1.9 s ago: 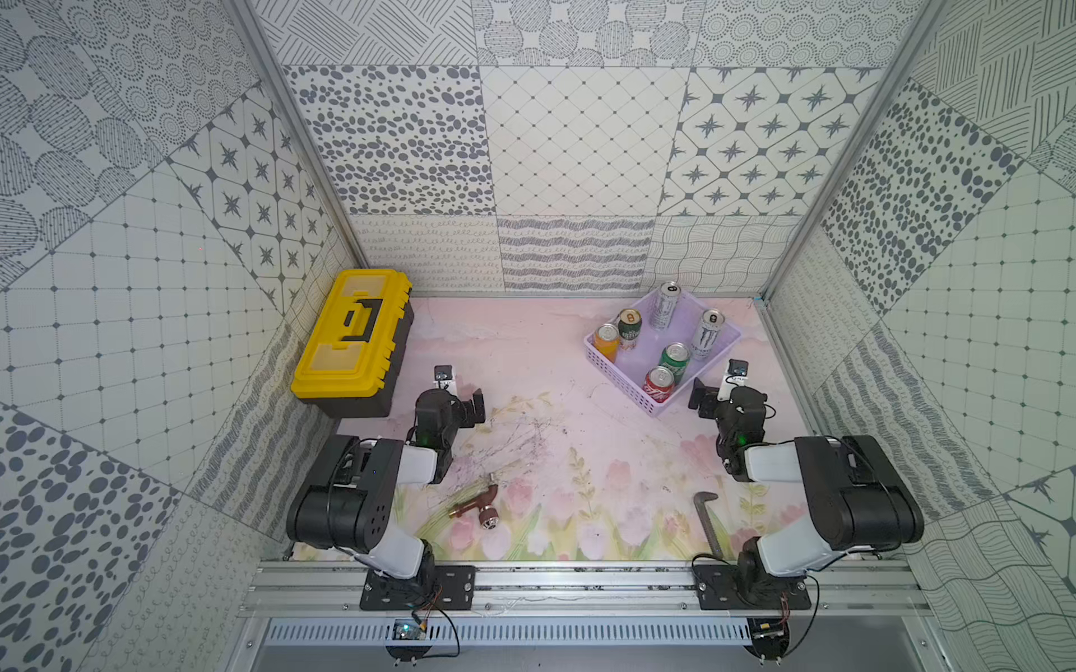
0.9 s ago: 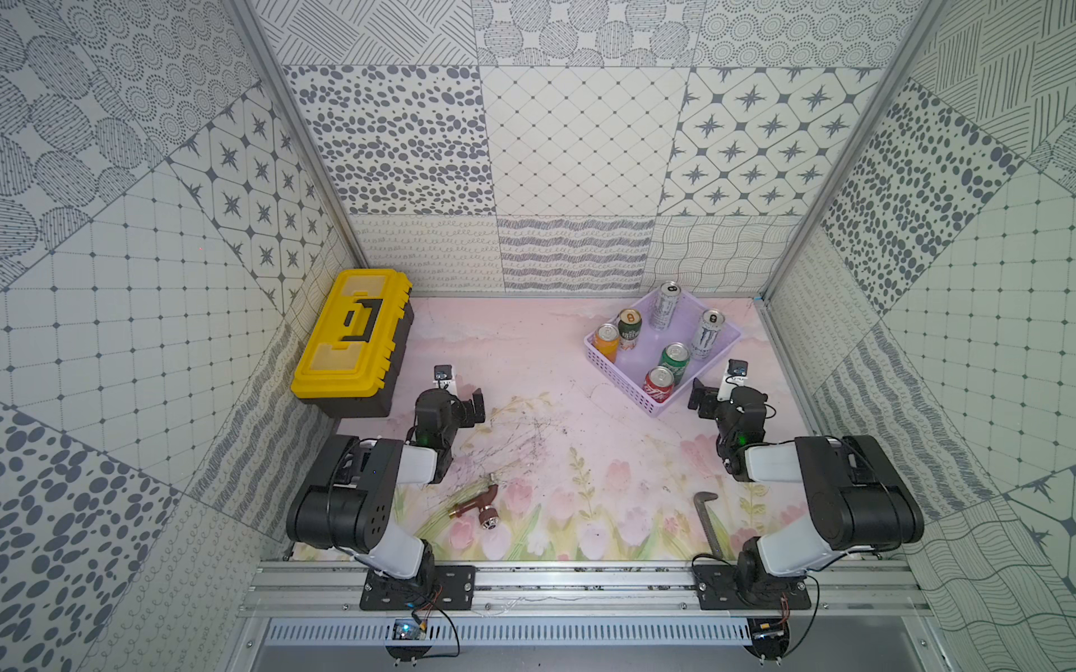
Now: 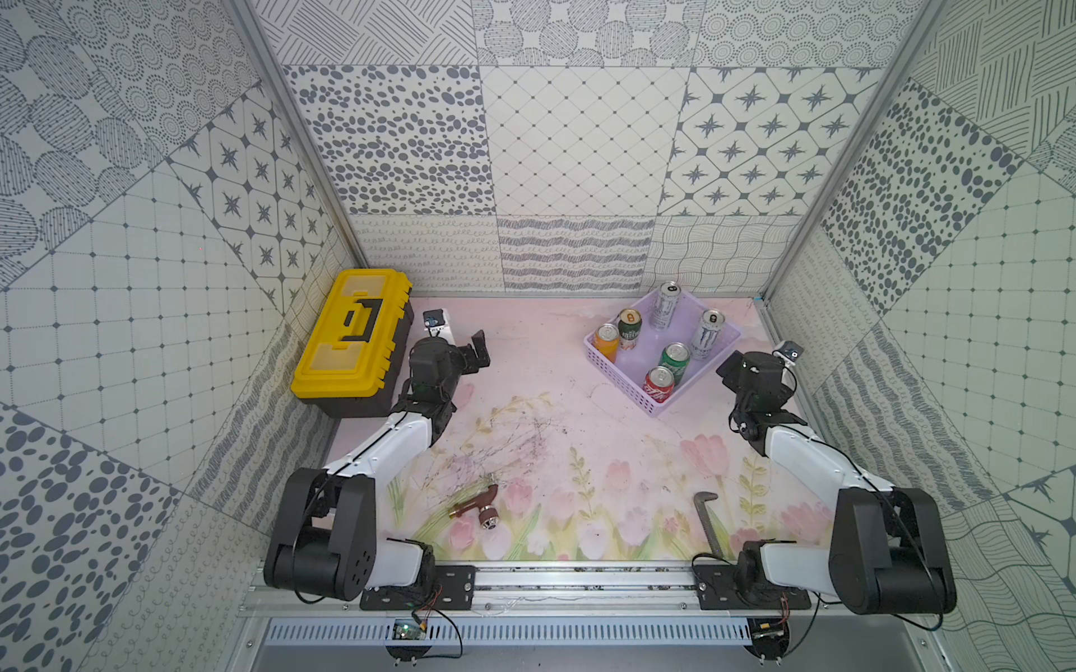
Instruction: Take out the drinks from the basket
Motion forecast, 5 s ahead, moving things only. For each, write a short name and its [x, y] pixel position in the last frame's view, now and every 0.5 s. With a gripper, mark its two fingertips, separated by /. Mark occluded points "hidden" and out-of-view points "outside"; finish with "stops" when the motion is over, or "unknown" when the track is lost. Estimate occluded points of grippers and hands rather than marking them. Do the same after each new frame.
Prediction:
purple plastic basket: [662, 349] [662, 349] [662, 349] [662, 349] [662, 349] [662, 350] [651, 355] [617, 369] [590, 399] [583, 407] [582, 408]
tall silver can: [666, 304] [666, 304] [666, 304] [666, 304] [666, 304] [665, 304] [652, 308] [606, 322] [558, 355] [551, 364] [551, 365]
tall silver can: [708, 331] [708, 331] [708, 331] [708, 331] [708, 331] [706, 330] [694, 331] [654, 335] [611, 353] [605, 363] [605, 365]
green soda can: [672, 361] [672, 361] [672, 361] [672, 361] [672, 361] [673, 361] [668, 365] [642, 378] [617, 403] [610, 413] [609, 415]
dark green can with gold top: [629, 328] [629, 328] [629, 328] [629, 328] [629, 328] [628, 328] [618, 336] [585, 361] [552, 405] [544, 414] [543, 415]
red cola can: [657, 385] [657, 385] [657, 385] [657, 385] [657, 385] [659, 386] [657, 391] [642, 409] [632, 435] [625, 447] [624, 449]
orange soda can: [605, 341] [605, 341] [605, 341] [605, 341] [605, 341] [606, 343] [600, 353] [572, 385] [554, 438] [543, 448] [541, 449]
robot's left gripper: [442, 340]/[483, 334] [445, 353]/[472, 328] [478, 349]/[504, 325] [489, 357]/[519, 336] [491, 363]/[522, 343] [492, 364]/[523, 343] [496, 360]/[527, 341] [508, 364]/[537, 347] [511, 379]/[540, 361] [513, 383]/[543, 367] [516, 388]/[547, 371]
robot's right gripper: [737, 356]/[772, 382] [749, 345]/[776, 378] [708, 357]/[731, 382] [699, 356]/[715, 371] [699, 363]/[709, 373] [703, 367]/[705, 369] [698, 364]/[700, 366] [669, 369]/[671, 370] [628, 387]/[630, 387] [627, 394]/[629, 394] [627, 397]/[630, 398]

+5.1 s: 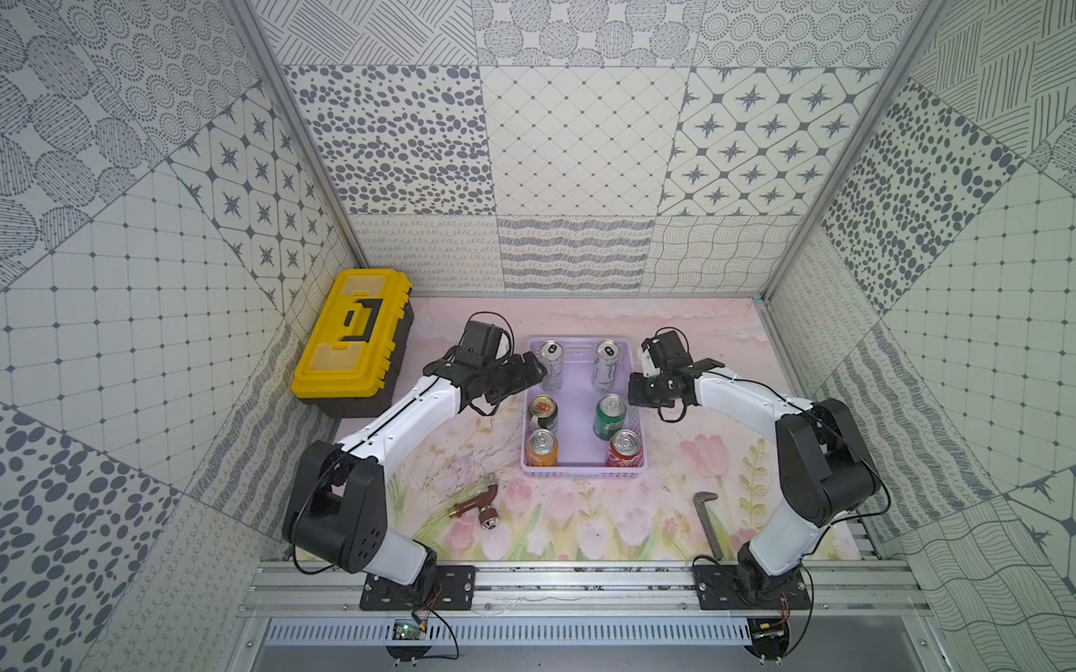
tall silver can: [605, 365] [605, 365] [606, 366] [607, 370] [607, 373] [607, 373] [607, 373] [605, 373] [607, 372] [615, 352] [653, 326]
robot's left gripper: [516, 387]/[546, 372] [509, 391]/[534, 380] [521, 384]/[532, 380] [531, 387]/[533, 386] [525, 392]/[535, 389] [503, 366]/[541, 354] [496, 361]/[537, 347] [495, 368]/[536, 355] stops
robot's right gripper: [627, 397]/[630, 398] [627, 397]/[630, 398] [627, 397]/[630, 398] [629, 401]/[632, 402] [630, 405]/[634, 405] [635, 374]/[662, 379] [594, 353]/[626, 352] [590, 363]/[618, 360] [595, 366]/[618, 362] [606, 341]/[631, 337] [657, 306]/[682, 309]

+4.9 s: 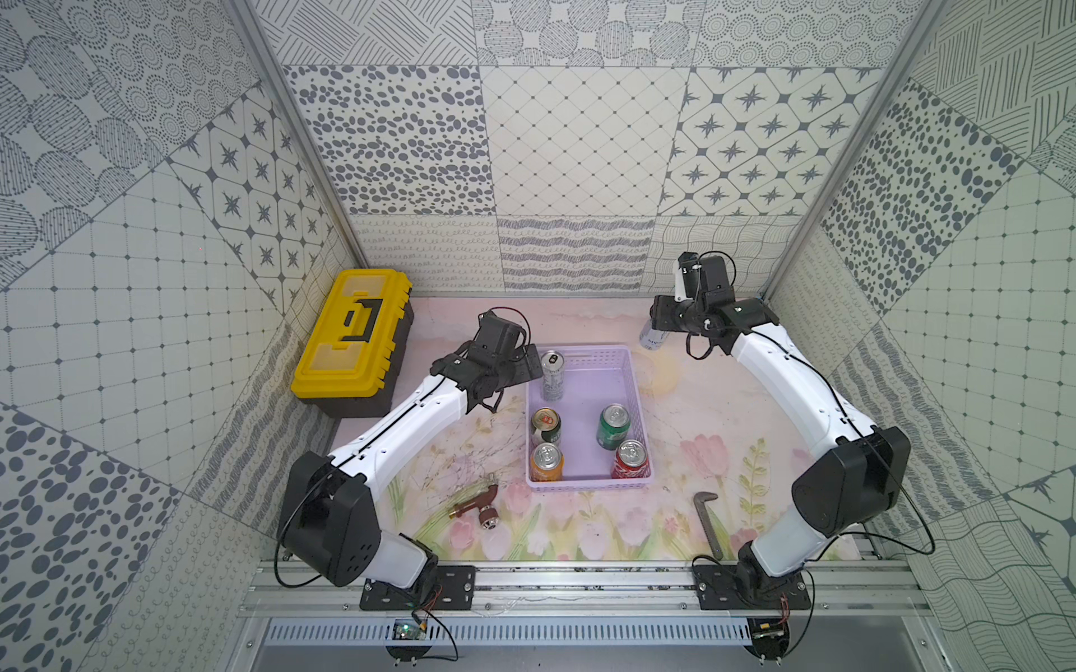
tall silver can: [553, 375] [553, 375] [553, 375] [553, 375] [553, 375] [553, 375] [553, 375] [555, 362] [521, 332] [509, 333] [506, 338]
robot's left gripper: [495, 373]/[536, 360] [495, 373]/[536, 361] [496, 373]/[536, 361] [498, 375]/[539, 363] [518, 360]/[556, 351] [538, 363]/[574, 359] [543, 366]/[567, 365] [541, 353]/[566, 352] [506, 318]/[531, 314] [495, 320]/[518, 316] [498, 329]/[521, 324]
robot's right gripper: [650, 311]/[676, 313] [639, 324]/[663, 326] [639, 319]/[662, 322] [633, 320]/[666, 323] [639, 302]/[678, 307] [635, 336]/[676, 339] [644, 350]/[686, 352] stops

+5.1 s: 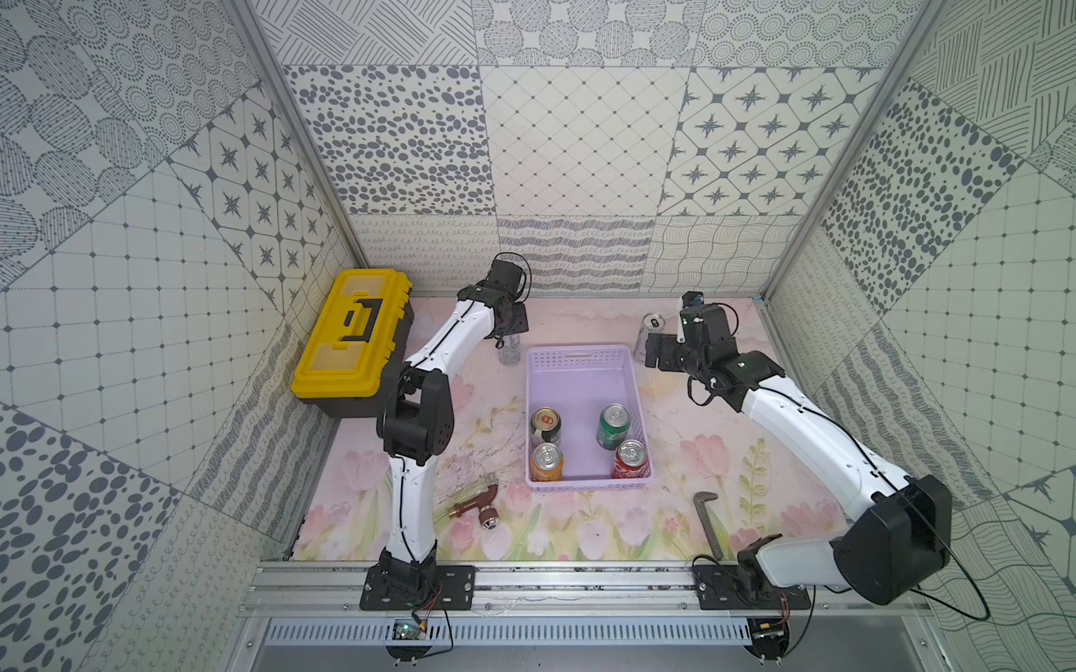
green soda can: [612, 425] [612, 425] [612, 425] [612, 425] [612, 425] [612, 425] [606, 405] [647, 365] [662, 378] stops
robot's left gripper: [498, 328]/[521, 324] [487, 326]/[525, 318] [500, 355]/[539, 344] [499, 383]/[539, 370] [499, 385]/[539, 372] stops
robot's right gripper: [646, 344]/[688, 347] [640, 347]/[681, 350] [619, 367]/[657, 366] [598, 407]/[633, 399] [599, 420]/[629, 411] [598, 426]/[625, 417] [595, 411]/[622, 401] [642, 356]/[673, 356] [650, 368]/[679, 371] [646, 372]/[674, 374] [645, 376]/[673, 378]

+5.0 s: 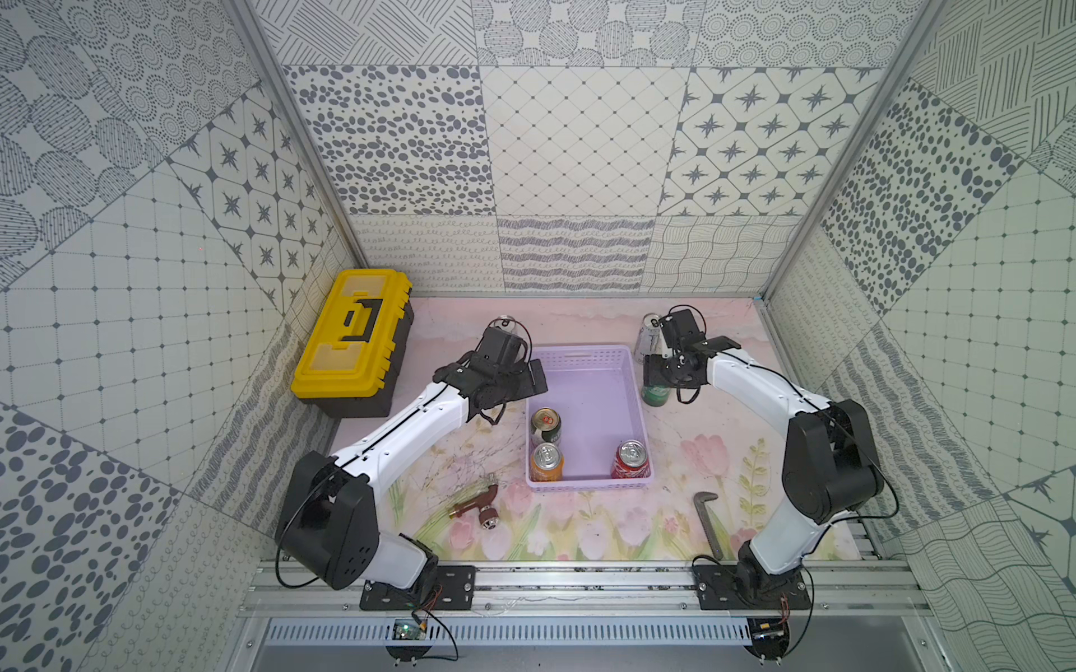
dark green can with gold top: [545, 428] [545, 428] [545, 428] [545, 428] [545, 428] [545, 428] [547, 415] [520, 385] [502, 368] stops
robot's left gripper: [504, 390]/[544, 378] [506, 390]/[545, 378] [523, 383]/[562, 377] [525, 404]/[566, 405] [524, 422]/[561, 427] [532, 426]/[562, 430] [534, 421]/[564, 425] [506, 372]/[538, 372] [478, 373]/[508, 368] [487, 375]/[515, 369] [486, 373]/[519, 365]
robot's right gripper: [645, 376]/[673, 378] [640, 367]/[676, 371] [639, 353]/[679, 357] stops

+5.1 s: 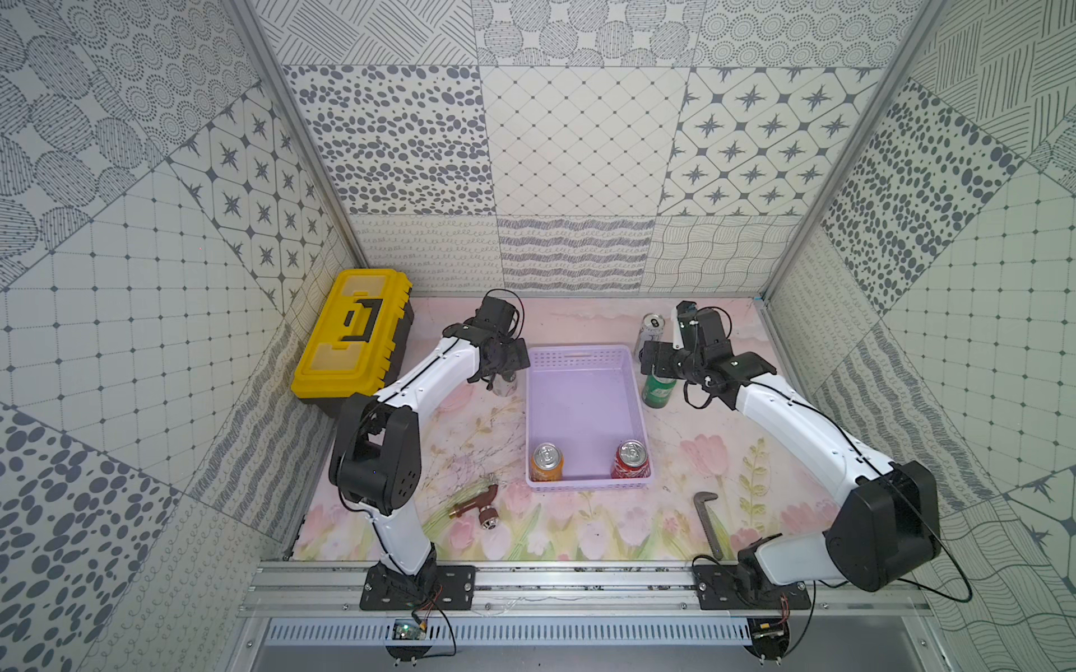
red cola can: [629, 460] [629, 460] [629, 460] [629, 460] [629, 460] [629, 460] [627, 458] [631, 426] [678, 423] [666, 432] [664, 436]
robot's left gripper: [484, 371]/[521, 360] [494, 367]/[534, 356] [501, 384]/[542, 374] [503, 388]/[544, 378] stops
robot's right gripper: [640, 354]/[680, 359] [626, 374]/[663, 377] [611, 426]/[648, 418] [616, 451]/[649, 437] [614, 463]/[643, 447] [614, 465]/[640, 449] [615, 461]/[640, 447] [626, 416]/[655, 404] [668, 421]/[700, 418] [655, 423]/[685, 420] [652, 427]/[682, 425]

